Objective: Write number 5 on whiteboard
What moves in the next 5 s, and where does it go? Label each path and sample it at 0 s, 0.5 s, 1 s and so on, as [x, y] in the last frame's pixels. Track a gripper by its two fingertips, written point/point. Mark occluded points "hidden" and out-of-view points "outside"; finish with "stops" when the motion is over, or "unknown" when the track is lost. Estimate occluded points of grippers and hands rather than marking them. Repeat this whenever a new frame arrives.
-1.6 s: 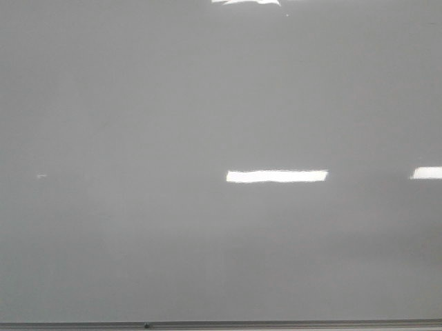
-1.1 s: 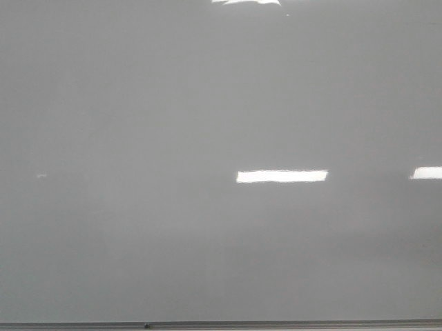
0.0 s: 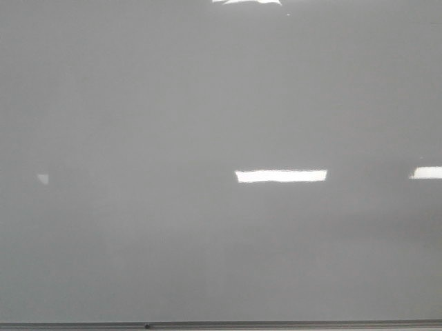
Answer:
white marker with black tip and taped end: hidden hidden hidden hidden hidden hidden hidden hidden [79, 119] [105, 120] [114, 120]
left gripper: outside outside outside outside outside outside outside outside [45, 152]/[60, 139] [67, 157]/[83, 143] [74, 158]/[90, 144]

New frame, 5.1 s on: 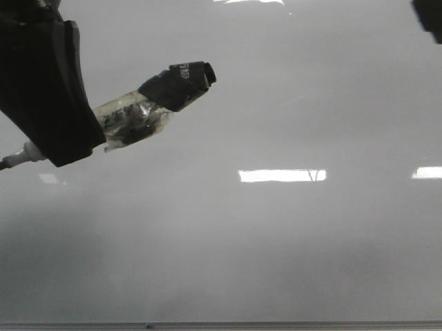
white marker with black tip and taped end: [114, 120] [115, 119] [118, 118] [124, 114] [128, 109] [204, 114] [327, 49] hidden hidden [356, 21] [354, 37]
left gripper: [74, 158]/[90, 144] [76, 157]/[92, 143] [82, 154]/[98, 140] [88, 151]/[104, 136] [93, 150]/[109, 134] [101, 155]/[118, 137] [108, 146]/[124, 129] [107, 135]/[124, 120] stops
right gripper: [419, 17]/[432, 33] [259, 33]/[274, 46] [172, 77]/[192, 84] [143, 110]/[159, 121] [138, 113]/[152, 125] [212, 119]/[226, 130] [338, 51]/[349, 60] outside outside [360, 24]/[365, 34] [356, 46]/[362, 55]

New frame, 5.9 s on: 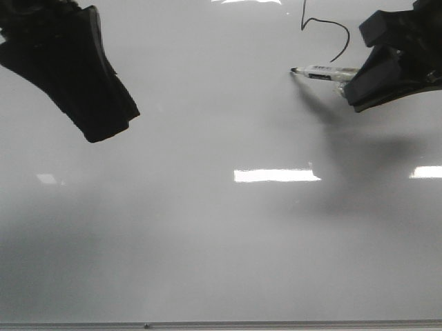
white marker with black tip and taped end: [348, 76] [348, 0] [358, 3] [357, 7] [391, 3] hidden [342, 15] [265, 1] [229, 1] [194, 2] hidden
left gripper: [109, 133]/[126, 118] [109, 133]/[126, 118] [109, 133]/[126, 118] [109, 133]/[126, 118] [115, 132]/[131, 117] [134, 130]/[148, 112] outside outside outside [156, 29]/[169, 12] outside
right gripper: [347, 94]/[354, 104] [347, 11]/[352, 20] [356, 20]/[361, 29] [355, 28]/[360, 36] [392, 22]/[396, 30] outside [393, 55]/[364, 37] [338, 46]/[311, 25] outside outside outside

